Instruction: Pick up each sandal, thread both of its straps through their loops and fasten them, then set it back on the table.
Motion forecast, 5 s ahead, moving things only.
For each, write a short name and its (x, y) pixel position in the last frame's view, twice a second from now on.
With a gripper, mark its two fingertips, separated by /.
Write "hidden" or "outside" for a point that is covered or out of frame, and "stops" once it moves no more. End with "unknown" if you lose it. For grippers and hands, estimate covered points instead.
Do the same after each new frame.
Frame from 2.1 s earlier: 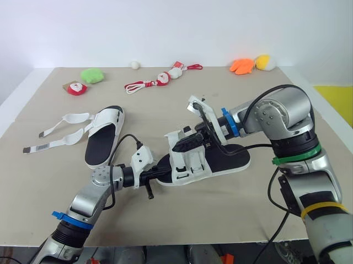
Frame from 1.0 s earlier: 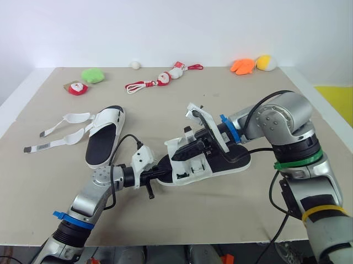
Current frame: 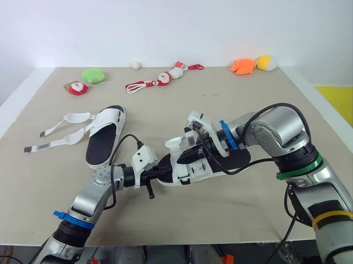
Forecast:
right gripper: (176, 162)/(179, 160) (180, 170)/(183, 163) (185, 178)/(186, 165) (203, 200)/(200, 180) (194, 205)/(194, 188) (195, 210)/(196, 198) (196, 216)/(197, 207) (206, 225)/(201, 200) (209, 203)/(203, 182) (188, 196)/(194, 203) (185, 185)/(189, 190)

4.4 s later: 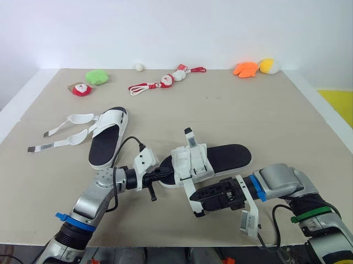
white and black strap sandal: (204, 163) (204, 163) (204, 163) (204, 163) (203, 161) (200, 156) (198, 153) stops
right gripper: (189, 199)/(195, 205) (185, 188)/(190, 192) (181, 177)/(184, 179) (173, 154)/(176, 154) (171, 145)/(174, 145) (175, 142)/(178, 142) (175, 141)/(178, 141) (173, 139)/(175, 140) (174, 141)/(177, 142) (170, 141)/(173, 143) (170, 141)/(173, 142)

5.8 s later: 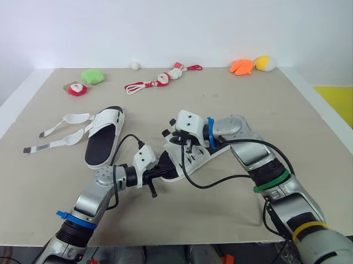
white and black strap sandal: (194, 151) (194, 150) (193, 151) (185, 161) (178, 163) (177, 163) (223, 141) (254, 127) stops
left gripper: (175, 167)/(173, 170) (175, 168)/(175, 173) (173, 169)/(176, 176) (151, 153)/(166, 172) (149, 143)/(166, 162) (151, 139)/(168, 160) (157, 129)/(174, 149) (158, 121)/(175, 140) (146, 117)/(165, 135) (108, 111)/(125, 125) (87, 108)/(94, 117)
right gripper: (169, 140)/(172, 142) (175, 139)/(179, 142) (189, 131)/(192, 134) (186, 144)/(190, 145) (172, 152)/(178, 155) (168, 158)/(174, 159) (217, 130)/(219, 133) (246, 112)/(248, 115) (236, 113)/(245, 113) (210, 115)/(230, 97) (185, 110)/(197, 80)

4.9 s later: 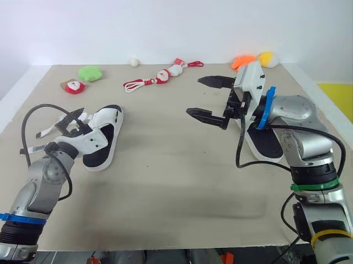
white and black strap sandal: (100, 136) (100, 136) (100, 136) (131, 133) (143, 146) (154, 158) (161, 166) (161, 166) (159, 166) (157, 166) (156, 167)
left gripper: (84, 107)/(93, 116) (95, 110)/(101, 122) (105, 117)/(103, 122) (145, 123)/(140, 129) (155, 134)/(147, 144) (164, 146)/(153, 158) (161, 147)/(153, 166) (130, 132)/(143, 150) (144, 137)/(144, 145) (151, 139)/(145, 150) (151, 129)/(143, 143)
right gripper: (186, 111)/(197, 80) (181, 108)/(194, 78) (180, 109)/(191, 81) (195, 111)/(201, 85) (199, 126)/(203, 101) (203, 142)/(205, 116) (202, 151)/(204, 131) (195, 159)/(198, 159) (191, 161)/(194, 165) (189, 161)/(191, 165) (188, 160)/(190, 164)

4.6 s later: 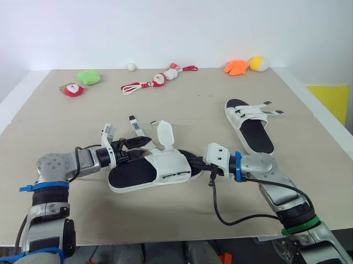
white and black strap sandal: (156, 167) (156, 167) (155, 167) (155, 164) (157, 156) (156, 158) (154, 158) (152, 158) (151, 157) stops
left gripper: (152, 139)/(145, 152) (150, 126)/(142, 141) (145, 125)/(141, 131) (146, 126)/(144, 128) (164, 152)/(163, 156) (160, 160)/(157, 170) (159, 174)/(156, 180) (157, 188)/(155, 190) (157, 180)/(154, 181) (158, 145)/(155, 147) (159, 139)/(156, 141)
right gripper: (188, 161)/(190, 164) (188, 160)/(190, 164) (188, 160)/(190, 164) (186, 160)/(188, 163) (185, 160)/(187, 163) (184, 160)/(186, 163) (182, 160)/(184, 164) (180, 160)/(182, 164) (179, 161)/(181, 164) stops

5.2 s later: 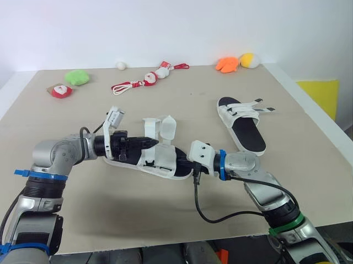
white and black strap sandal: (149, 155) (148, 157) (148, 158) (147, 159) (147, 159) (147, 159) (147, 159) (147, 159) (146, 161) (145, 162) (143, 163)
left gripper: (159, 142)/(156, 144) (160, 146)/(157, 148) (161, 153)/(158, 154) (160, 162)/(157, 162) (152, 165)/(146, 160) (141, 184)/(133, 171) (146, 197)/(137, 181) (155, 189)/(149, 182) (152, 200)/(149, 199) (148, 222)/(144, 215) (140, 223)/(133, 204)

